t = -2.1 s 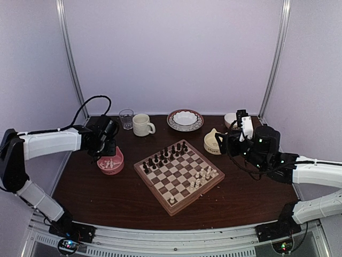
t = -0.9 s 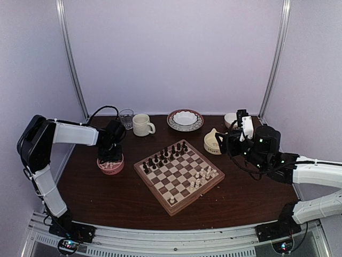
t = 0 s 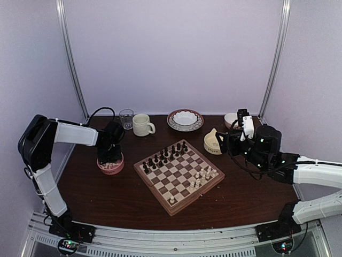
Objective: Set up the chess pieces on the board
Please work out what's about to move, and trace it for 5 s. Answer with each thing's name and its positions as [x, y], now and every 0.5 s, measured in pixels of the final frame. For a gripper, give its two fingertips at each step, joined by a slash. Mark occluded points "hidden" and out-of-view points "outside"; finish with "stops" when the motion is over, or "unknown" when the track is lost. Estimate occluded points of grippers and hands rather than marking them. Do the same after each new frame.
small white chess piece: [108, 164] [108, 164] [108, 164] [108, 164] [108, 164] [108, 164] [108, 164] [108, 164] [110, 164] [112, 163] [113, 158]
robot's left gripper: [111, 159]/[113, 159] [109, 158]/[111, 158] [106, 155]/[112, 154] [107, 162]/[113, 162] [109, 161]/[115, 161] [110, 159]/[114, 159] [108, 157]/[112, 157] [110, 160]/[113, 160] [110, 161]/[114, 161] [111, 161]/[113, 161] [114, 152]/[115, 152]

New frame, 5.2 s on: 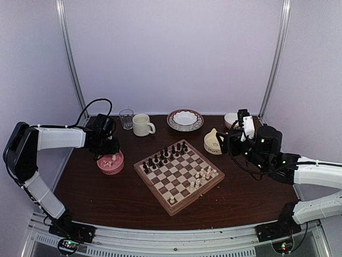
white chess pawn: [114, 155] [112, 151] hidden hidden hidden [125, 149] [144, 158] [158, 166] [164, 169] stops
tall white chess piece: [114, 158] [110, 153] [108, 157] [107, 161] [111, 161] [121, 158] [137, 166] [149, 175] [154, 178] stops
small white chess piece: [113, 155] [110, 151] hidden hidden hidden [121, 152] [138, 160] [151, 168] [157, 171] stops
robot's left gripper: [114, 149]/[115, 149] [109, 143]/[111, 143] [110, 160]/[112, 160] [100, 154]/[102, 154] [112, 151]/[114, 151] [121, 145]/[122, 145] [144, 155]/[144, 156] [155, 162]/[155, 163] [160, 165]/[160, 166] stops
robot's right gripper: [217, 134]/[233, 131] [211, 139]/[226, 134] [205, 145]/[219, 139] [205, 145]/[219, 138] [202, 147]/[214, 139] [187, 156]/[196, 147] [178, 172]/[181, 157] [171, 176]/[172, 163] [167, 179]/[166, 168] [166, 178]/[164, 171] [165, 177]/[165, 172]

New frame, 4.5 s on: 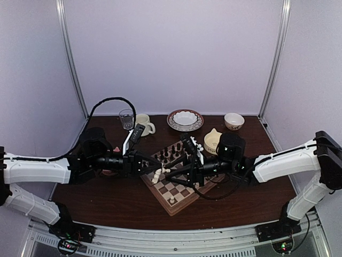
white chess pawn: [166, 170] [166, 170] [165, 169] [165, 169] [164, 170] [165, 169] [169, 160] hidden hidden hidden hidden
tall white chess piece: [156, 178] [155, 178] [155, 177] [154, 177] [154, 177] [151, 177] [137, 168] [133, 169] stops
small white chess piece: [159, 172] [158, 171] [157, 170] [157, 170] [157, 171] [154, 170] [140, 163] [135, 164] stops
robot's left gripper: [161, 165]/[161, 166] [160, 163]/[160, 164] [160, 163]/[159, 164] [160, 164]/[160, 165] [160, 164]/[159, 165] [159, 165]/[159, 166] [141, 156]/[142, 157] [137, 156]/[138, 157] stops
robot's right gripper: [166, 178]/[164, 170] [165, 176]/[165, 172] [166, 177]/[165, 171] [166, 172]/[166, 168] [166, 172]/[166, 169] [168, 173]/[168, 171] [173, 160]/[174, 159] [187, 168]/[188, 167] [193, 172]/[193, 170] [194, 176]/[195, 174] [194, 177]/[194, 175]

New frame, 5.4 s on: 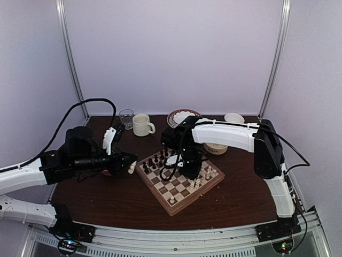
tall white chess piece: [131, 169] [132, 169] [132, 168] [132, 168] [135, 167] [133, 166] [135, 166] [138, 167] hidden hidden hidden
robot's right gripper: [194, 178]/[194, 176] [193, 180]/[195, 174] [191, 178]/[193, 172] [180, 157]/[184, 151] [153, 177]/[158, 166] [136, 169]/[142, 158] [131, 169]/[134, 163] [134, 172]/[135, 170] [160, 178]/[161, 176] [182, 186]/[183, 184] [179, 179]/[180, 177]

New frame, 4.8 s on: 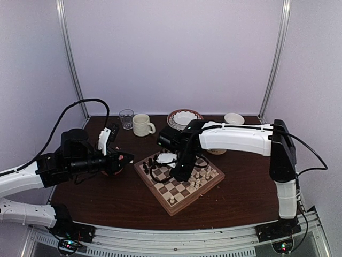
robot's left gripper: [131, 156]/[133, 156] [131, 155]/[133, 155] [131, 155]/[133, 156] [132, 155]/[133, 156] [132, 156]/[134, 157] [132, 155]/[134, 156] [132, 155]/[134, 156] [128, 154]/[130, 154] [119, 149]/[121, 150] stops
robot's right gripper: [179, 180]/[180, 178] [176, 177]/[177, 174] [172, 177]/[174, 172] [174, 179]/[178, 173] [175, 178]/[179, 173] [175, 178]/[177, 175] [178, 179]/[178, 177] [178, 174]/[179, 172] [188, 182]/[188, 179] [186, 174]/[186, 172] [180, 175]/[179, 172]

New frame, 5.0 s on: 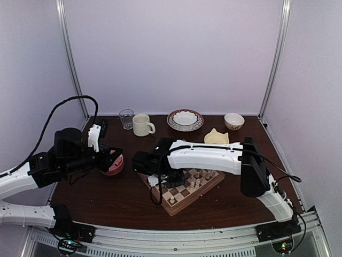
robot's left gripper: [120, 150]/[121, 150] [120, 150]/[121, 150] [120, 150]/[121, 150] [120, 150]/[121, 150] [116, 148]/[118, 149] [106, 148]/[108, 148] [106, 152]/[107, 152] [109, 152]/[111, 152] [110, 151]/[112, 151] [111, 150]/[113, 150] [127, 153]/[129, 153]
robot's right gripper: [180, 175]/[179, 172] [170, 175]/[169, 172] [167, 177]/[163, 173] [166, 177]/[161, 171] [166, 168]/[164, 156] [157, 163]/[164, 153] [158, 172]/[167, 165] [160, 180]/[169, 173] [160, 182]/[165, 177] [160, 181]/[162, 179] [171, 172]/[173, 169]

